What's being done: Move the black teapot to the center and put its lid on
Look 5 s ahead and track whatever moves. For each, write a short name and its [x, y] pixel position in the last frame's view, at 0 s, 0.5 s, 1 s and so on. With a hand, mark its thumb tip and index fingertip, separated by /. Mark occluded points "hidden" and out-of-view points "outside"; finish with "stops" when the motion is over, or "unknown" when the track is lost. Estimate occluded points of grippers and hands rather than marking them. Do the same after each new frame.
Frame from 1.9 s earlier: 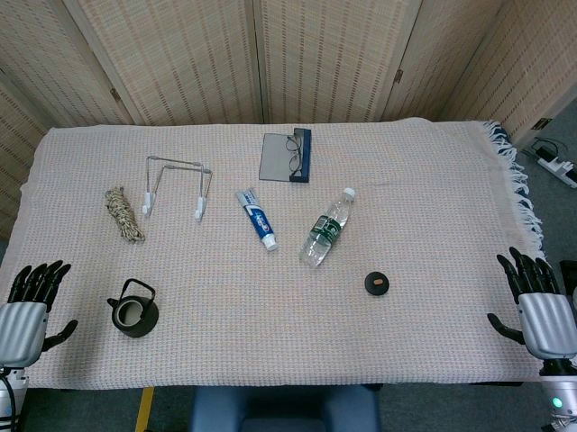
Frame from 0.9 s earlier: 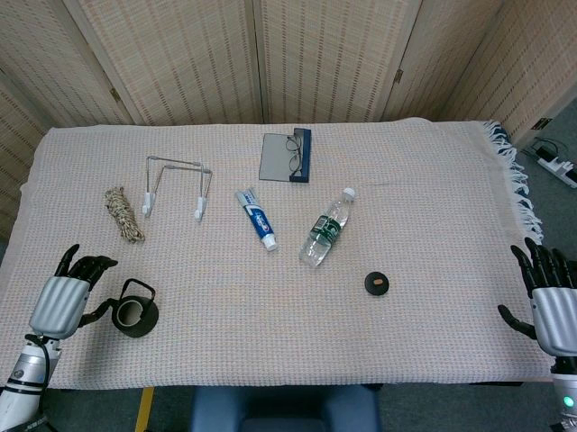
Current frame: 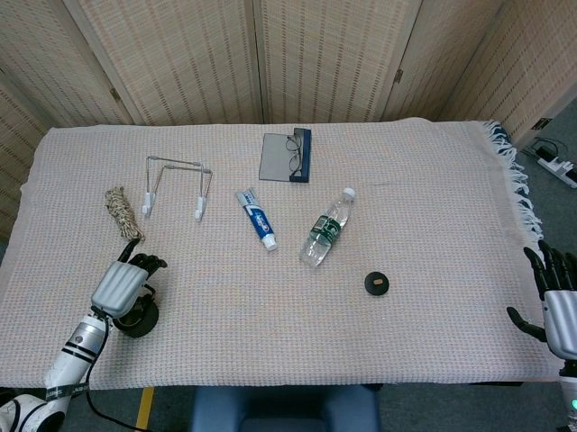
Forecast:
black teapot: [134, 311] [141, 309] [163, 291] [195, 284] [257, 294] [298, 303] [318, 298] [314, 291] stops
left robot hand: [150, 295]/[166, 266] [155, 290]/[164, 273] [161, 284]/[169, 266] [184, 279]/[192, 262] [250, 286]/[261, 272] [301, 296]/[315, 282] [327, 290]/[342, 275] [327, 285]/[343, 268] [326, 286]/[339, 263] [312, 305]/[327, 262] [279, 274]/[300, 246]
right robot hand: [508, 308]/[525, 248] [508, 308]/[525, 247] [510, 308]/[528, 249] [511, 309]/[530, 249] [518, 311]/[540, 250] [527, 311]/[551, 251] [534, 311]/[559, 259] [536, 311]/[561, 261] [535, 311]/[561, 261] [533, 311]/[560, 261] [523, 309]/[542, 248]

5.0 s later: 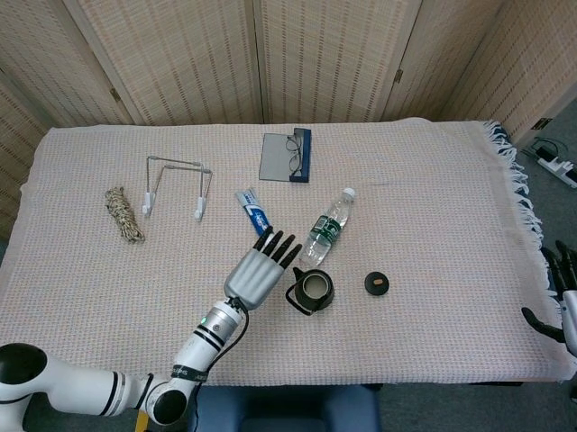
round black teapot lid: [377, 283] [377, 283] [377, 283] [377, 283] [377, 283] [377, 283] [377, 283] [372, 283] [346, 281] [325, 282] [315, 285]
left robot hand: [279, 274]/[300, 246] [196, 257]/[209, 217] [117, 272]/[122, 237] [96, 292]/[100, 255] [96, 299]/[101, 262] [95, 298]/[98, 261] [91, 299]/[94, 262] [89, 300]/[91, 263] [86, 301]/[88, 263] stops
right robot hand: [523, 309]/[542, 248] [491, 300]/[498, 240] [450, 300]/[440, 245] [413, 303]/[391, 254] [392, 301]/[368, 262] [387, 301]/[365, 268] [380, 299]/[362, 269] [374, 297]/[357, 270] [351, 295]/[331, 269] [331, 296]/[310, 269] [321, 299]/[299, 269]

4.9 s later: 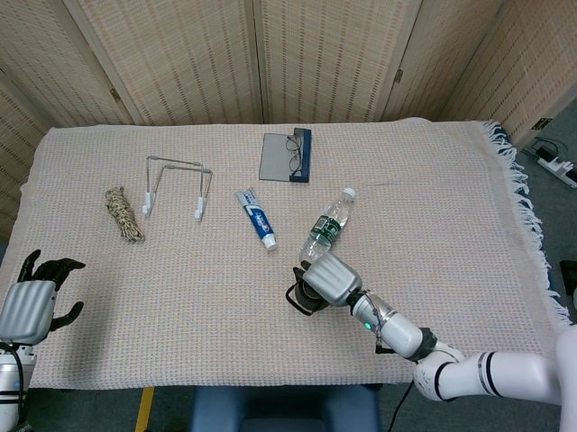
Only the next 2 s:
left robot hand: [82, 302]/[85, 265] [83, 304]/[86, 266] [81, 303]/[84, 266] [80, 303]/[82, 265] [74, 309]/[74, 270]
right robot hand: [321, 299]/[301, 270] [323, 300]/[291, 266] [333, 297]/[305, 270] [399, 288]/[380, 246] [463, 298]/[459, 248]

